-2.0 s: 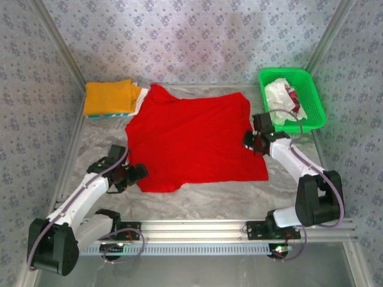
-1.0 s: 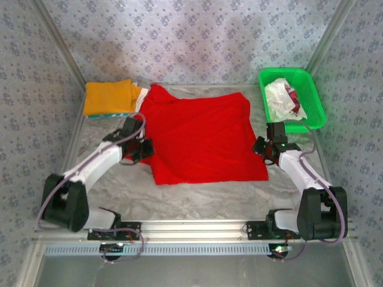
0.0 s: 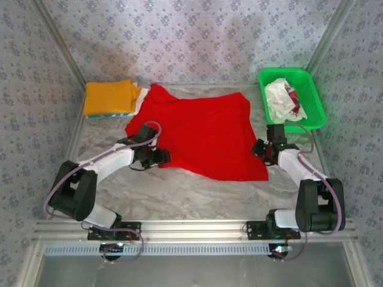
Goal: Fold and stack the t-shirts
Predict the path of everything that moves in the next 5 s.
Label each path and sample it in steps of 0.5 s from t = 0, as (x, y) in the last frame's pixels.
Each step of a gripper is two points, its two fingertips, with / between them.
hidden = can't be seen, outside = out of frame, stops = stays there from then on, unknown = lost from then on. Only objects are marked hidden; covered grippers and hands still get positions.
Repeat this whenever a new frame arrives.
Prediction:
red t-shirt: (195, 135) (195, 135) (195, 136) (194, 137) (194, 138) (194, 138) (194, 138) (192, 138) (189, 144) (187, 149) (187, 149)
robot's left gripper: (147, 159)/(159, 156) (149, 153)/(150, 153) (168, 154)/(169, 154) (165, 155)/(176, 157) (162, 145)/(172, 144) (161, 145)/(172, 145) (167, 146)/(167, 146) (143, 148)/(143, 148) (126, 192)/(126, 192) (126, 192)/(126, 192) (124, 188)/(124, 188)
robot's right gripper: (253, 148)/(257, 150) (255, 145)/(260, 148) (255, 148)/(260, 151) (256, 146)/(261, 150) (254, 147)/(260, 150) (254, 146)/(260, 150) (254, 146)/(260, 150) (260, 150)/(266, 154) (261, 168)/(267, 175) (258, 170)/(266, 180) (257, 178)/(264, 187)

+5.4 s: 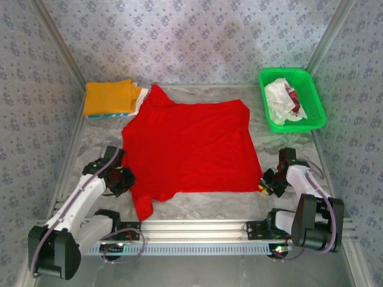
red t-shirt: (187, 149) (186, 144) (186, 137) (187, 133) (187, 133) (187, 133) (187, 133) (187, 136) (188, 142) stops
robot's left gripper: (120, 183)/(120, 183) (118, 174)/(118, 174) (122, 141)/(128, 138) (110, 176)/(118, 168) (116, 180)/(125, 172) (118, 178)/(125, 173) (119, 174)/(119, 174) (107, 169)/(107, 169) (99, 175)/(99, 175) (100, 172)/(100, 172) (109, 144)/(109, 144)
robot's right gripper: (259, 185)/(261, 187) (256, 174)/(257, 174) (258, 159)/(258, 160) (257, 160)/(258, 160) (256, 161)/(256, 161) (256, 161)/(256, 161) (256, 161)/(256, 161) (264, 162)/(264, 163) (266, 169)/(266, 170) (266, 172)/(266, 172) (264, 169)/(264, 169)

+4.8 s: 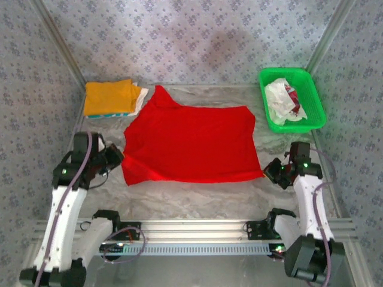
robot's left gripper: (107, 153)/(107, 153) (112, 135)/(112, 135) (110, 132)/(110, 132) (112, 127)/(112, 127) (106, 114)/(117, 109) (120, 146)/(130, 141) (129, 147)/(136, 145) (135, 133)/(135, 133) (127, 142)/(136, 138) (134, 140)/(134, 140) (139, 128)/(139, 128)
robot's right gripper: (264, 171)/(264, 171) (261, 163)/(262, 163) (259, 153)/(260, 154) (256, 147)/(257, 147) (252, 122)/(258, 126) (234, 140)/(235, 140) (229, 147)/(229, 147) stops

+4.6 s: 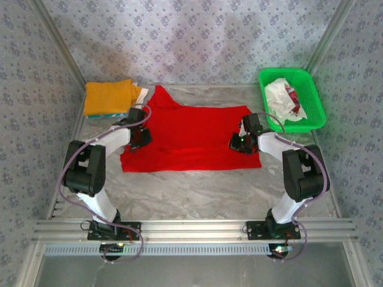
robot's left gripper: (135, 139)/(135, 139) (141, 125)/(141, 125) (138, 128)/(143, 127) (123, 143)/(134, 140) (129, 146)/(130, 146) (118, 150)/(118, 150) (111, 160)/(122, 157) (131, 128)/(140, 125) (138, 132)/(144, 131) (140, 132)/(144, 131) (149, 122)/(149, 122)

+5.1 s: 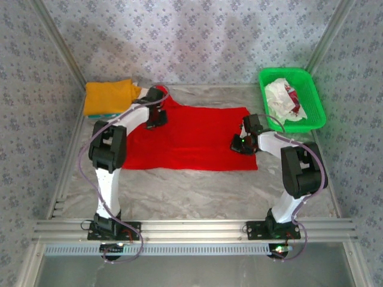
red t-shirt: (187, 136) (187, 136) (187, 136) (191, 142) (191, 146) stops
robot's left gripper: (150, 120)/(151, 120) (147, 115)/(159, 113) (128, 145)/(137, 141) (130, 153)/(138, 148) (130, 143)/(140, 139) (145, 107)/(156, 104) (148, 107)/(158, 104) (149, 109)/(156, 107) (156, 101)/(156, 101) (151, 95)/(151, 95) (141, 98)/(141, 98)
robot's right gripper: (230, 147)/(231, 147) (231, 147)/(231, 147) (222, 139)/(222, 139) (229, 150)/(229, 150) (230, 142)/(230, 143) (226, 130)/(229, 132) (232, 127)/(236, 129) (232, 127)/(236, 129) (234, 128)/(238, 130) (242, 118)/(249, 121) (242, 112)/(251, 116)

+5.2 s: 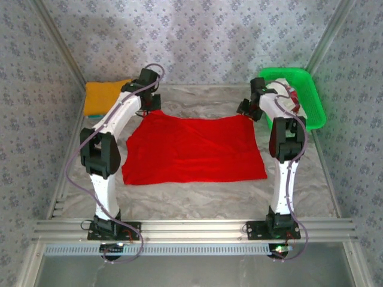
robot's left gripper: (141, 102)/(141, 102) (139, 103)/(139, 103) (138, 102)/(138, 102) (137, 102)/(137, 102) (137, 84)/(137, 84) (132, 108)/(132, 108) (136, 110)/(136, 110) (138, 133)/(138, 133) (136, 140)/(136, 140) (132, 145)/(143, 146) (120, 158)/(129, 156)
robot's right gripper: (239, 110)/(248, 115) (243, 106)/(251, 110) (239, 108)/(247, 112) (243, 112)/(244, 112) (246, 96)/(246, 96) (251, 99)/(251, 99) (250, 96)/(251, 96) (252, 114)/(252, 115) (254, 115)/(255, 115) (255, 119)/(260, 121) (232, 118)/(236, 120)

